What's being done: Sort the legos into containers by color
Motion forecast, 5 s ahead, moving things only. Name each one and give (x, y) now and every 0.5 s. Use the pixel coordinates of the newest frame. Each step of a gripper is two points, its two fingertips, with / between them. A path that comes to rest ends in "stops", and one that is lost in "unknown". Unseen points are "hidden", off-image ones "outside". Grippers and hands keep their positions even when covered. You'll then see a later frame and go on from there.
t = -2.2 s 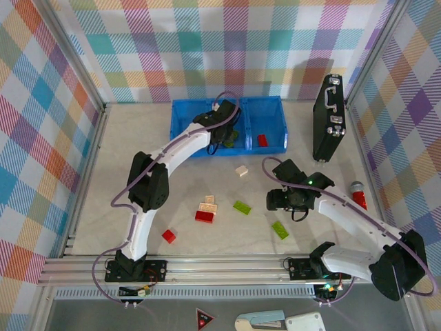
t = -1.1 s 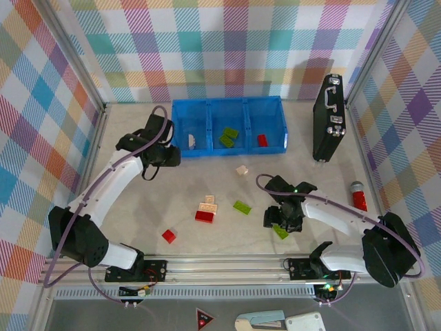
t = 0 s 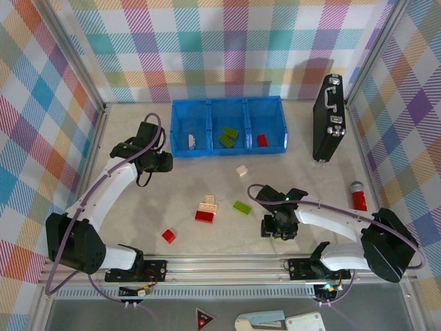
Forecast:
green lego brick: (278, 230) (277, 229) (276, 229) (275, 229) (266, 219) (253, 198) (241, 169) (229, 141) (222, 131) (220, 130) (218, 130)
robot's right gripper: (267, 235)/(281, 236) (268, 229)/(282, 228) (269, 231)/(281, 230) (269, 231)/(278, 230) (264, 224)/(272, 223) (247, 200)/(255, 199) (236, 167)/(244, 166) (227, 143)/(234, 142) (221, 128)/(227, 128) (218, 126)/(224, 126) (215, 126)/(224, 126)

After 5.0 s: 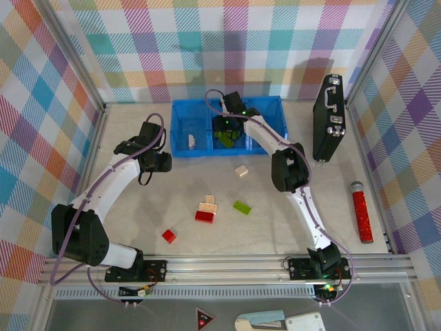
robot's right gripper: (215, 126)/(224, 126) (217, 130)/(227, 129) (225, 147)/(236, 144) (237, 170)/(248, 165) (237, 173)/(249, 167) (237, 176)/(248, 170) (237, 175)/(247, 170) (236, 176)/(244, 171) (217, 158)/(226, 153) (196, 143)/(205, 141) (183, 140)/(191, 140)

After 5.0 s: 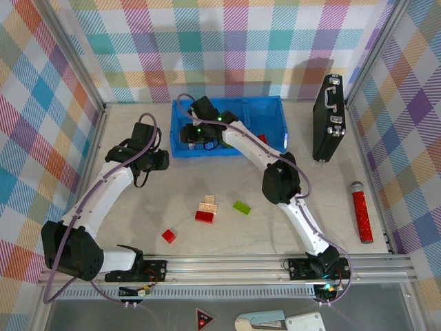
robot's left gripper: (152, 160)/(163, 159) (152, 160)/(163, 160) (153, 160)/(163, 160) (153, 160)/(163, 160) (148, 159)/(159, 159) (144, 159)/(155, 158) (132, 160)/(142, 157) (121, 161)/(132, 157) stops
robot's right gripper: (183, 139)/(192, 140) (179, 142)/(187, 143) (177, 141)/(188, 143) (178, 145)/(189, 146) (181, 153)/(193, 151) (189, 180)/(202, 174) (180, 223)/(192, 213) (168, 238)/(182, 227) (160, 236)/(173, 227) (164, 240)/(174, 232) (166, 240)/(175, 233)

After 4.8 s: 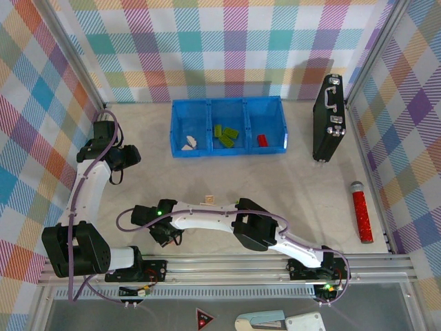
robot's right gripper: (165, 240)/(174, 233) (168, 241)/(177, 234) (171, 241)/(178, 235) (173, 239)/(180, 234) (182, 223)/(189, 218) (215, 203)/(222, 199) (245, 181)/(253, 179) (257, 151)/(265, 150) (259, 137)/(266, 136) (260, 130)/(267, 129) (257, 131)/(264, 130)

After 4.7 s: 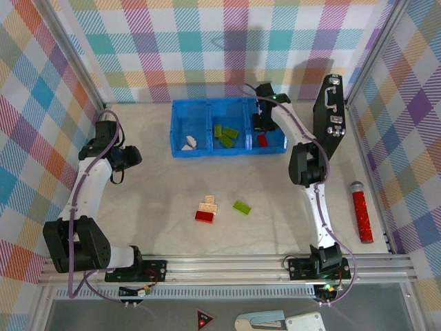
robot's left gripper: (125, 162)/(135, 158) (125, 163)/(135, 159) (125, 163)/(135, 159) (128, 163)/(138, 159) (147, 162)/(157, 159) (174, 172)/(185, 171) (197, 188)/(208, 188) (203, 194)/(214, 195) (205, 199)/(215, 199) stops
robot's right gripper: (259, 129)/(266, 129) (256, 133)/(264, 132) (255, 134)/(265, 133) (256, 126)/(268, 125) (262, 138)/(275, 138) (268, 154)/(281, 155) (274, 166)/(288, 167) (276, 171)/(290, 172) stops

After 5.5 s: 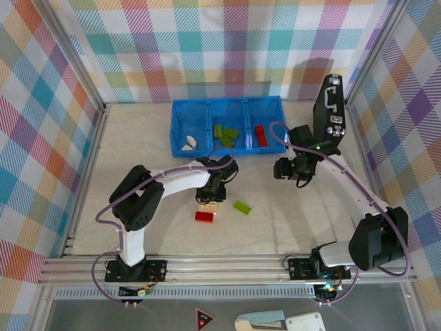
small square beige lego brick: (212, 199) (215, 190) (204, 166) (194, 144) (192, 134) (192, 128) stops
robot's left gripper: (208, 199)/(216, 199) (210, 188)/(218, 188) (199, 166)/(207, 165) (189, 143)/(196, 142) (188, 135)/(195, 134) (187, 127)/(194, 125) (187, 128)/(196, 126) (188, 126)/(197, 125) (184, 121)/(193, 119) (175, 145)/(184, 144) (162, 160)/(173, 159)
robot's right gripper: (279, 174)/(293, 175) (281, 176)/(296, 177) (283, 180)/(298, 181) (285, 181)/(300, 182) (285, 182)/(299, 183) (284, 183)/(298, 184) (283, 183)/(297, 183) (280, 182)/(294, 182) (275, 183)/(289, 183) (267, 187)/(281, 187) (252, 199)/(266, 197)

